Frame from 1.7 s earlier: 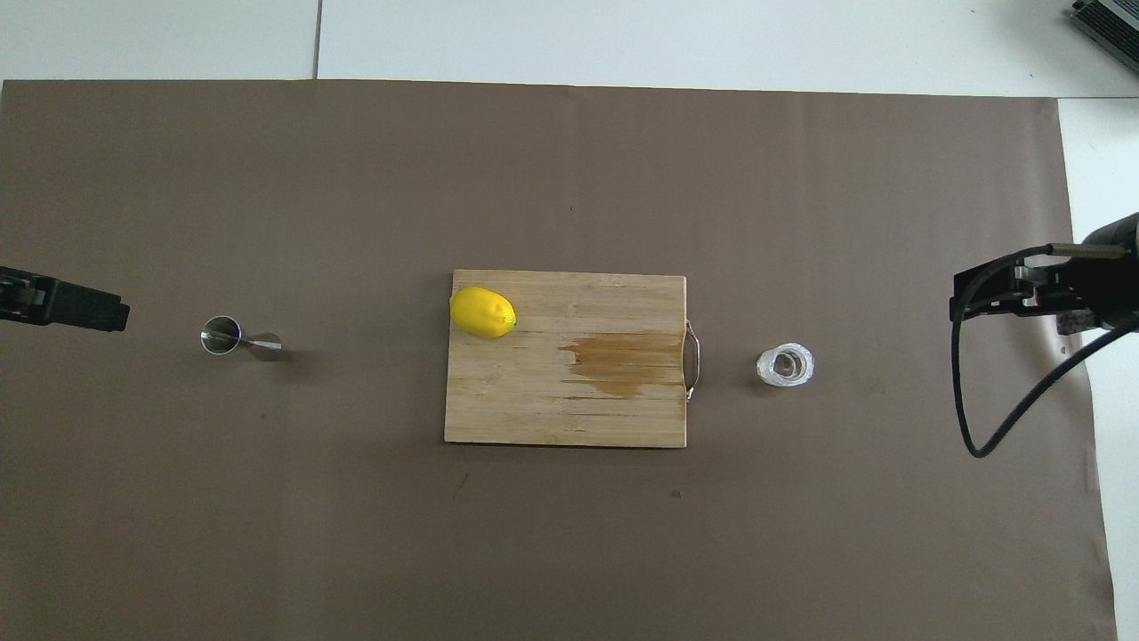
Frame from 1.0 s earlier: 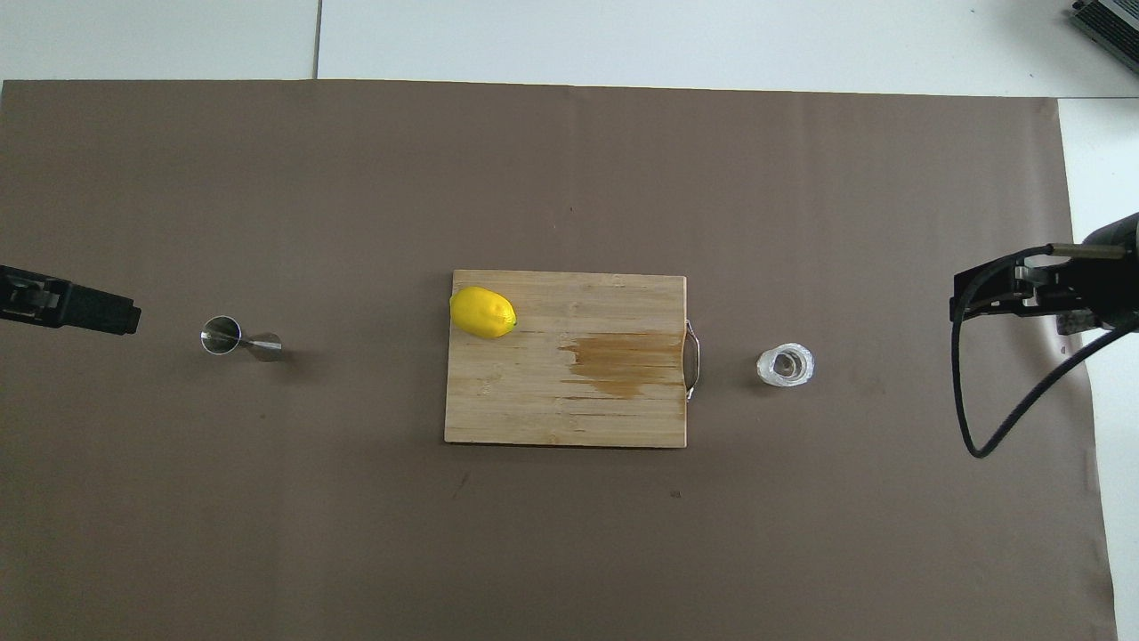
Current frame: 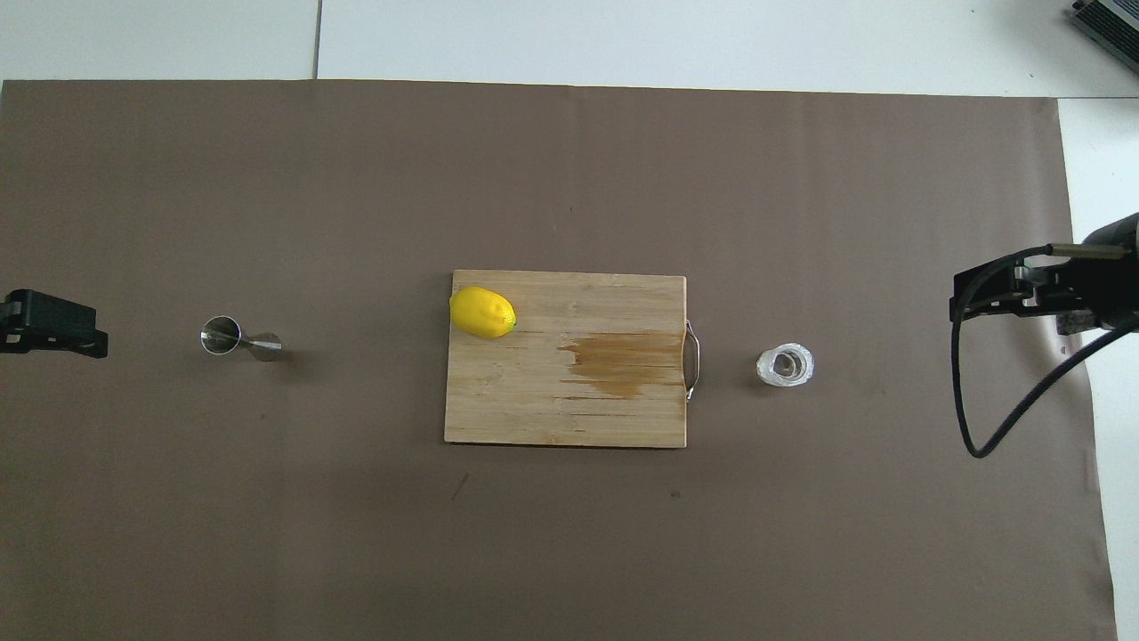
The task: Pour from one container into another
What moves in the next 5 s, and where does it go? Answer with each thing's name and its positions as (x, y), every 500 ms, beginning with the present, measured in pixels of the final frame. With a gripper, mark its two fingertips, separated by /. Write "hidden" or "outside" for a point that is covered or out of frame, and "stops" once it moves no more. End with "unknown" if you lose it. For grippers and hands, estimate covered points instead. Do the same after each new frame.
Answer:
robot's left gripper: (77, 339)/outside (118, 289)/(57, 348) (120, 280)/(77, 345) (128, 286)/(107, 354) (173, 298)/(166, 365) (200, 317)/(198, 383) (215, 311)/(217, 378) (227, 310)/(232, 376) (228, 313)/(234, 379) (231, 314)/(237, 378) (238, 322)/(242, 370)

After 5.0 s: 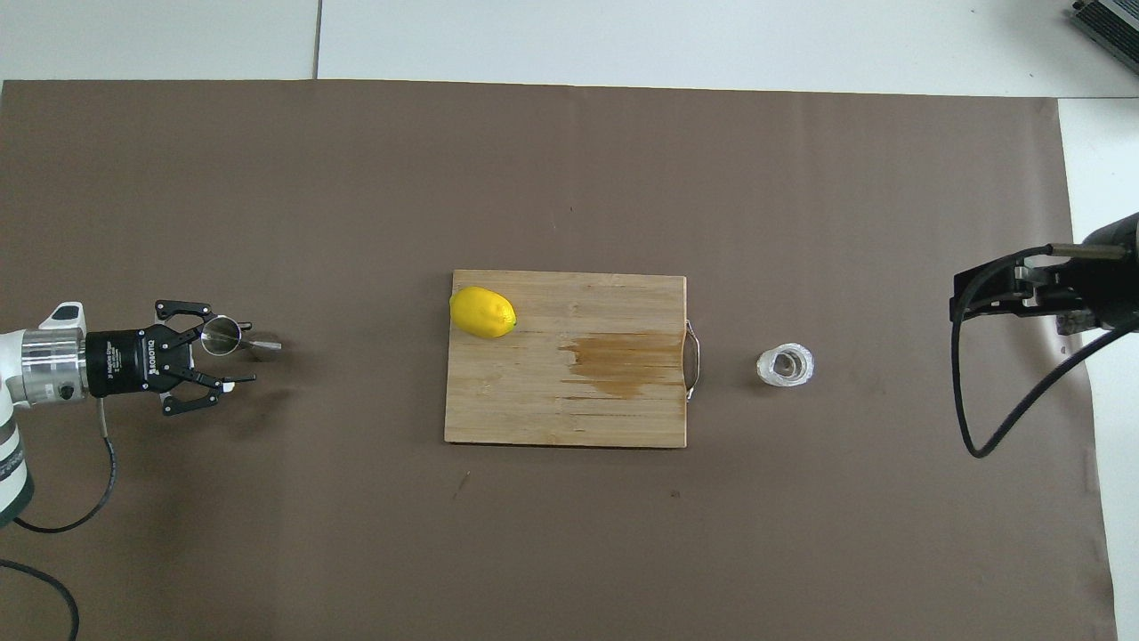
steel jigger: (242, 340) (243, 346) (245, 349) (249, 340) (295, 317) (357, 302) (473, 307) (558, 319) (572, 333) (586, 350) (596, 359)
robot's left gripper: (238, 322)/(242, 370) (241, 327)/(245, 363) (244, 333)/(247, 352) (255, 329)/(256, 347) (292, 304)/(292, 325) (403, 285)/(406, 306) (523, 296)/(530, 316) (563, 312)/(575, 329) (568, 323)/(579, 340) (579, 337)/(590, 353) (590, 348)/(601, 364)

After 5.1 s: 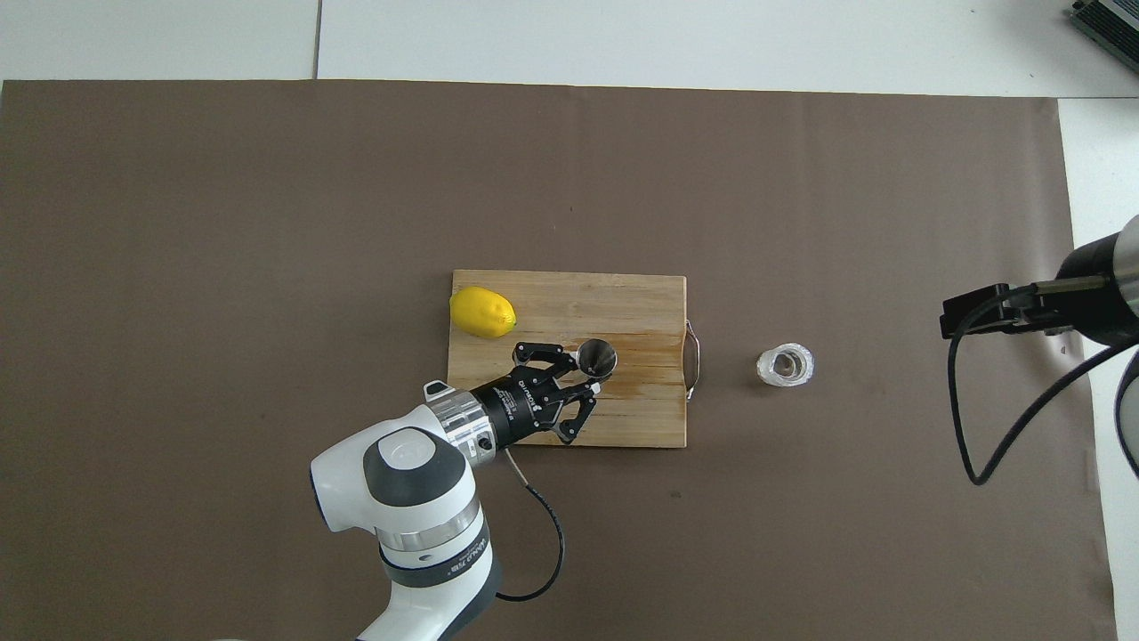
robot's left gripper: (591, 348)/(601, 364) (591, 352)/(601, 367) (590, 352)/(601, 367) (590, 353)/(600, 367) (587, 350)/(600, 370) (578, 341)/(603, 380) (562, 335)/(598, 389) (548, 330)/(583, 385) (545, 322)/(578, 382) (532, 304)/(561, 367) (513, 283)/(537, 351)
robot's right gripper: (1046, 322)/(950, 324) (1043, 325)/(948, 336) (1036, 320)/(944, 341) (1008, 318)/(934, 365) (969, 327)/(918, 394) (933, 343)/(904, 421) (886, 349)/(873, 427) (862, 348)/(858, 419) (835, 344)/(832, 410) (819, 349)/(814, 411) (800, 346)/(795, 406)

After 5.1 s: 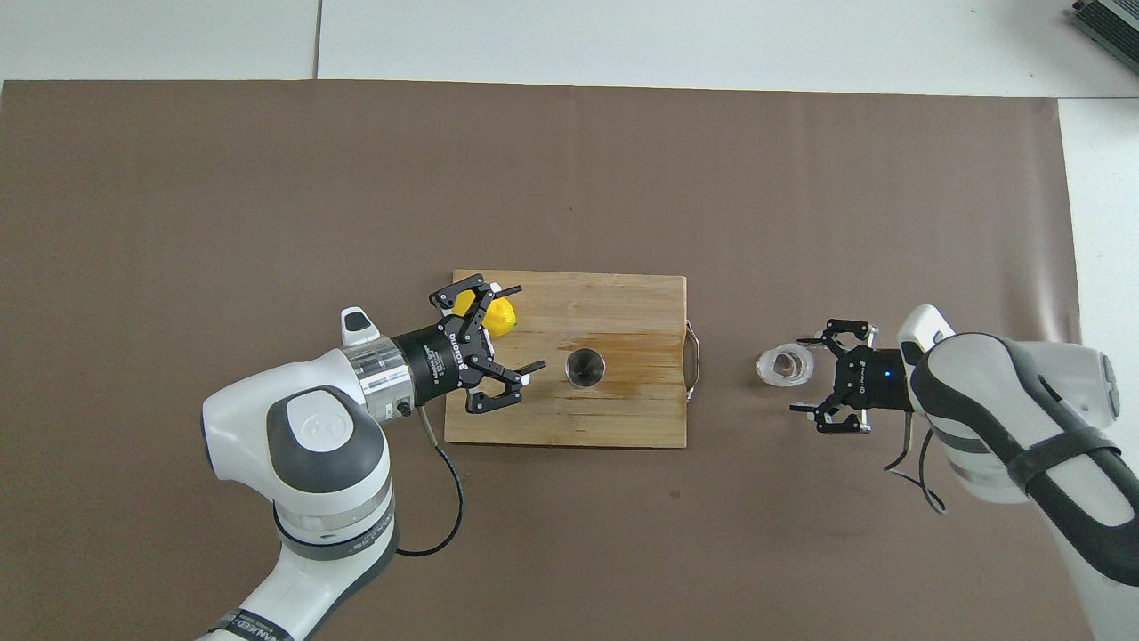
small clear glass: (785, 365) (785, 365) (785, 365) (785, 365) (785, 365) (785, 365) (785, 365) (783, 367) (779, 362) (760, 341) (752, 325)
robot's left gripper: (509, 283)/(531, 352) (489, 291)/(495, 364) (425, 275)/(417, 351) (343, 257)/(315, 329) (290, 260)/(235, 312) (238, 253)/(160, 277) (153, 262)/(61, 264) (107, 279)/(0, 276) (115, 266)/(11, 264) stops
robot's right gripper: (798, 345)/(793, 405) (787, 344)/(781, 405) (787, 344)/(781, 404) (776, 341)/(770, 402) (778, 338)/(771, 398) (778, 339)/(771, 399) (775, 343)/(769, 394) (771, 350)/(767, 385) (770, 350)/(766, 383) (749, 327)/(743, 361) (741, 307)/(734, 342)

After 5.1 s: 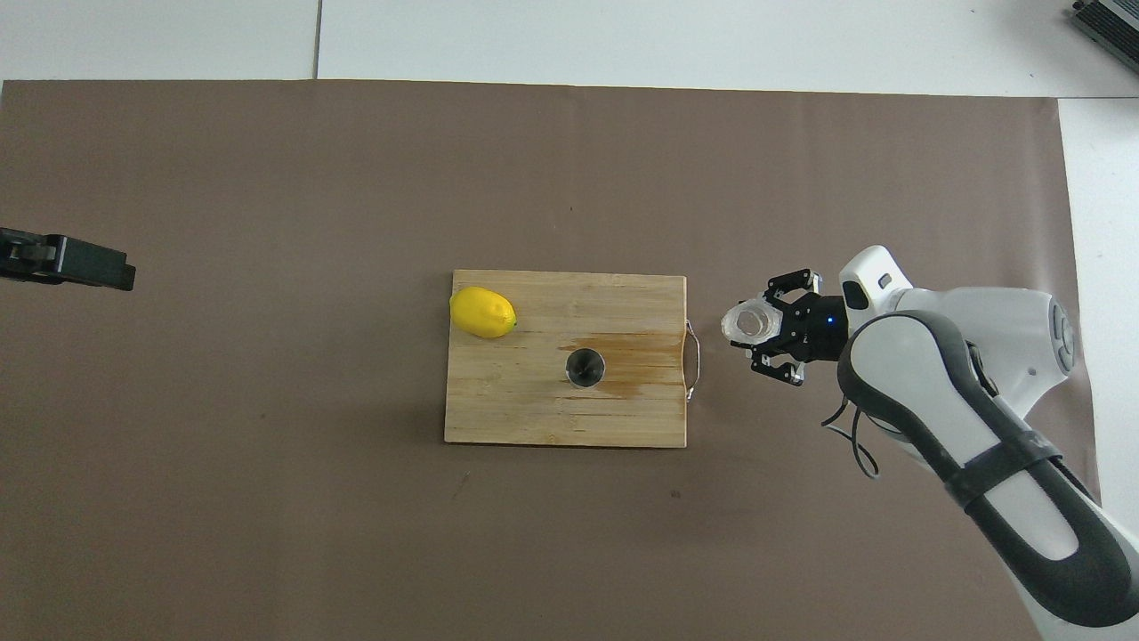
small clear glass: (751, 322) (737, 313) (707, 301) (674, 313) (636, 327) (624, 334) (616, 340) (610, 344) hidden (635, 344) (635, 347)
robot's left gripper: (113, 272)/(10, 264) (112, 274)/(9, 266) (109, 274)/(6, 266) (98, 273)/outside (107, 283)/(4, 275) (106, 287)/(4, 279) (95, 288)/outside stops
robot's right gripper: (739, 304)/(732, 339) (712, 295)/(704, 330) (692, 288)/(684, 325) (664, 295)/(658, 333) (638, 310)/(632, 349) (626, 321)/(620, 360) (625, 320)/(618, 359) (626, 319)/(621, 358) (626, 317)/(622, 356) (631, 321)/(627, 359) (633, 328)/(630, 366)

